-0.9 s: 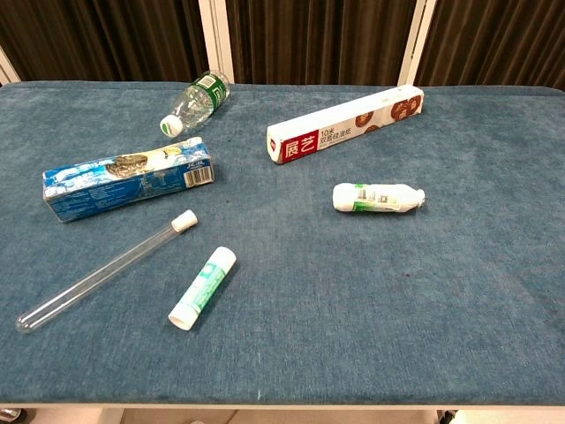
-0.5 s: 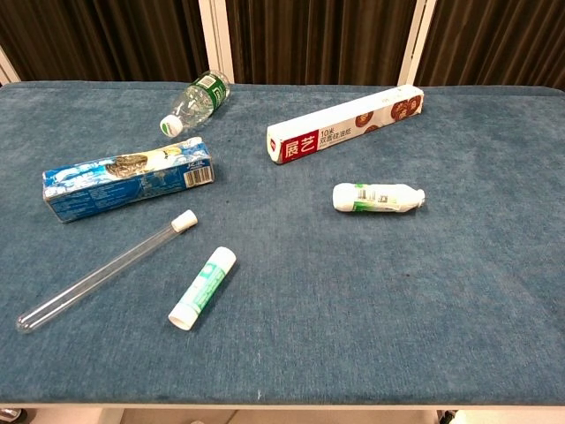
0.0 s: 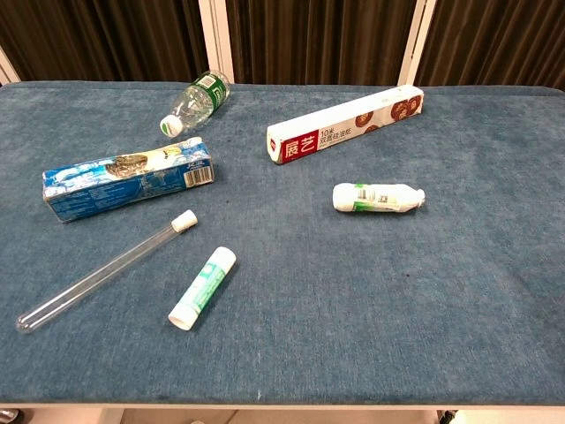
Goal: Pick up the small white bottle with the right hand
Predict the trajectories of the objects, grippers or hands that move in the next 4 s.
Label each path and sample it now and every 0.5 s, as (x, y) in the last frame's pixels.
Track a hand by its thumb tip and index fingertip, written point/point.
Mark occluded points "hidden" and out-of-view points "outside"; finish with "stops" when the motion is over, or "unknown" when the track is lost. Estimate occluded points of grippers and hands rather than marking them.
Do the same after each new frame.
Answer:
small white bottle: (378, 198) (378, 198) (378, 198) (378, 198) (378, 198) (377, 195) (379, 186) (398, 107) (411, 55)
robot hand: outside (494, 186)/(441, 120) (438, 206)/(397, 158) (393, 214)/(363, 176) (362, 208)/(340, 176) (361, 209)/(344, 178) (366, 204)/(354, 171) (388, 122)/(380, 80) (403, 67)/(397, 19)

